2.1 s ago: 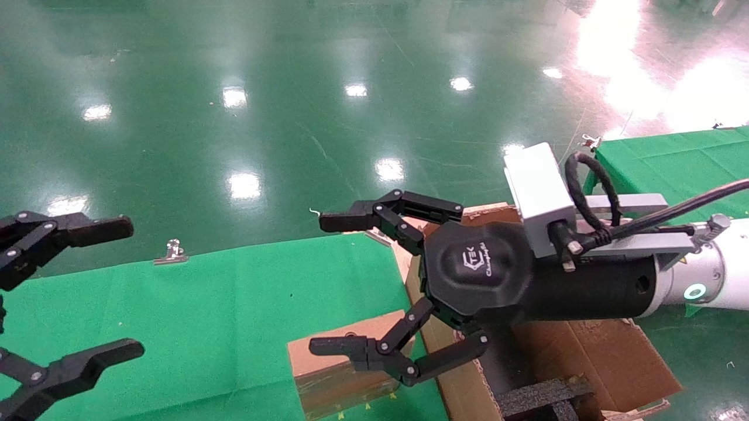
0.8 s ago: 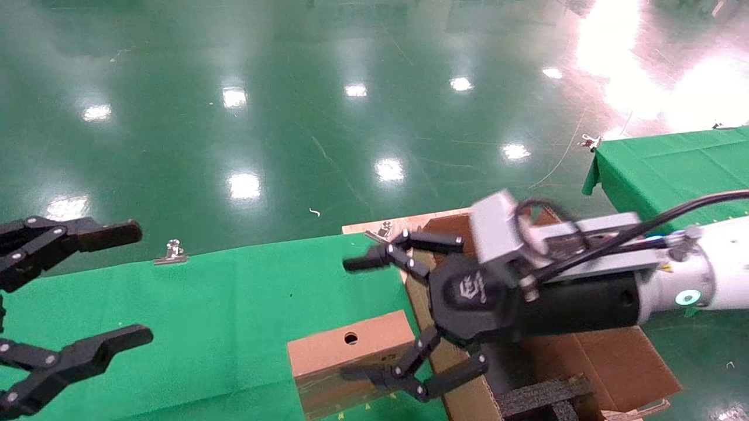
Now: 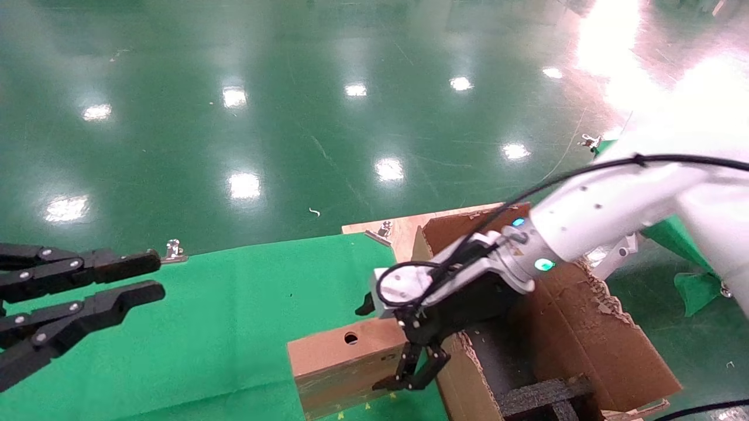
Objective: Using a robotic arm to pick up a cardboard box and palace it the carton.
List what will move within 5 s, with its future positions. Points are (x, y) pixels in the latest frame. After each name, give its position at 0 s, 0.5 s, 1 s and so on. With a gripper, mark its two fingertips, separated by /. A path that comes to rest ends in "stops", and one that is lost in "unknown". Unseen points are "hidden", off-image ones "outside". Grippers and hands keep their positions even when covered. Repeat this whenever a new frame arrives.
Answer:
small brown cardboard box: (349, 365) (349, 365) (349, 365) (349, 365) (351, 367) (400, 330) (462, 284) (523, 237) (531, 256) (539, 275) (558, 282)
robot's left gripper: (66, 316)/(63, 283) (67, 302)/(66, 295) (67, 303)/(66, 294) (65, 319)/(61, 280) (51, 349)/(45, 261) (37, 367)/(32, 252) stops
robot's right gripper: (370, 375)/(357, 317) (375, 369)/(355, 317) (382, 368)/(359, 320) (378, 366)/(359, 325) (369, 357)/(359, 334) (365, 270)/(361, 254) (433, 193)/(430, 177) (557, 234)/(556, 220) (594, 281)/(594, 267) (573, 276)/(576, 264) (575, 274)/(584, 268)

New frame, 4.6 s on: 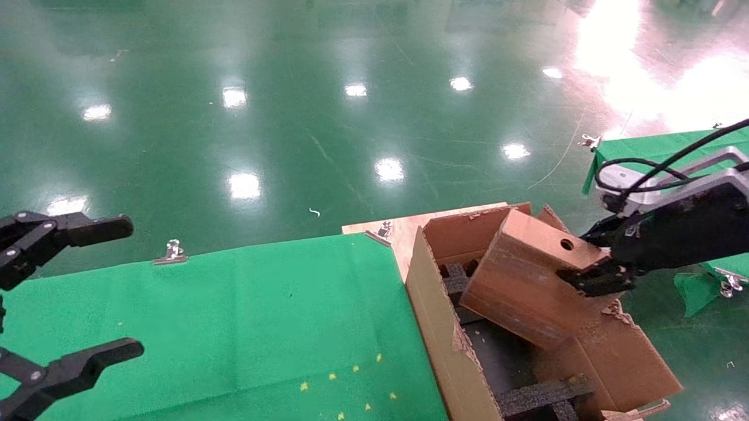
small brown cardboard box: (541, 278) (563, 283) (580, 287) (587, 292) (583, 303) (572, 311) (559, 318) (551, 324) (548, 329) (548, 330) (536, 339)
robot's right gripper: (568, 274)/(572, 263) (579, 275)/(588, 269) (588, 273)/(599, 269) (598, 281)/(610, 278) (591, 290)/(602, 288) (577, 303)/(587, 300) (561, 310)/(570, 307) (550, 321)/(558, 319) (546, 330)/(554, 328) (545, 328)/(558, 323) (528, 281)/(553, 272)

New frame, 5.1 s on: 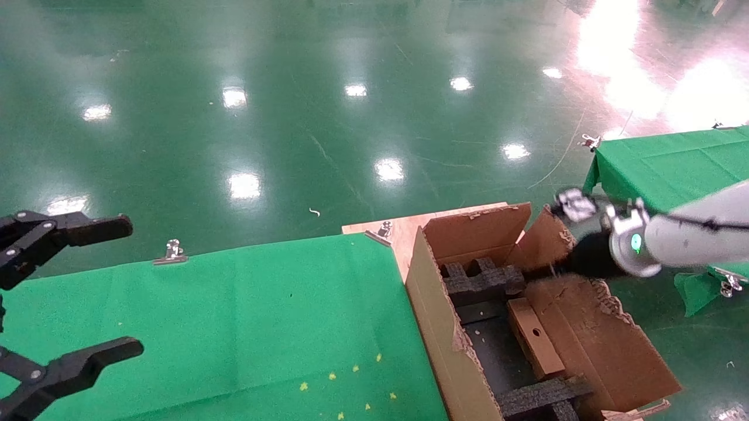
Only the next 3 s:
robot's right gripper: (517, 263)/(545, 254) (434, 208)/(467, 196) (405, 202)/(439, 189) (365, 229)/(395, 206) (325, 262)/(350, 221) (307, 293)/(323, 229) (317, 325)/(324, 232)

